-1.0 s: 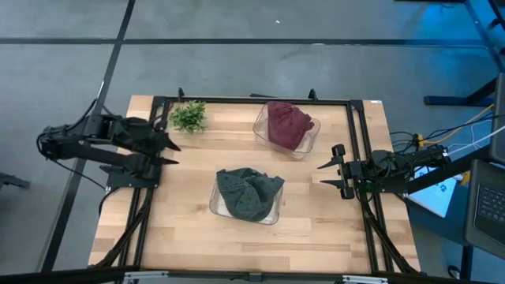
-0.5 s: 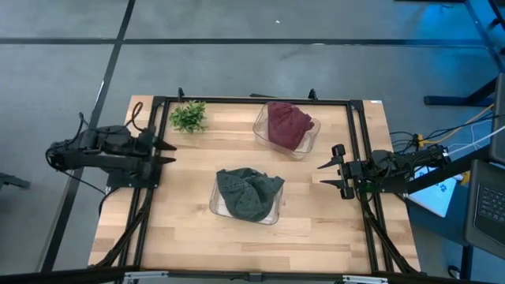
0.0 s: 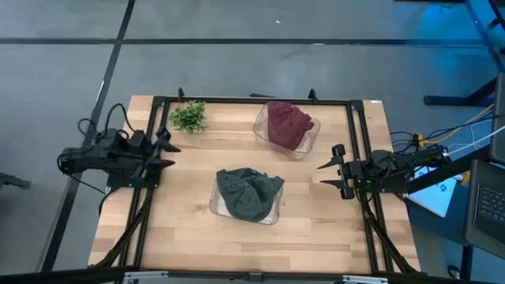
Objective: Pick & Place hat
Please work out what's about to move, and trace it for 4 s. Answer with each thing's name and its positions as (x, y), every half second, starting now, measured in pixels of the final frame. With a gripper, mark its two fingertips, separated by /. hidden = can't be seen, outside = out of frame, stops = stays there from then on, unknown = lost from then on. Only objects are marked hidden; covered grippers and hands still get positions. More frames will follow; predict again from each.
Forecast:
robot's left gripper: (181, 151)/(176, 162) (190, 156)/(185, 167) (200, 153)/(200, 163) (202, 160)/(201, 170) stops

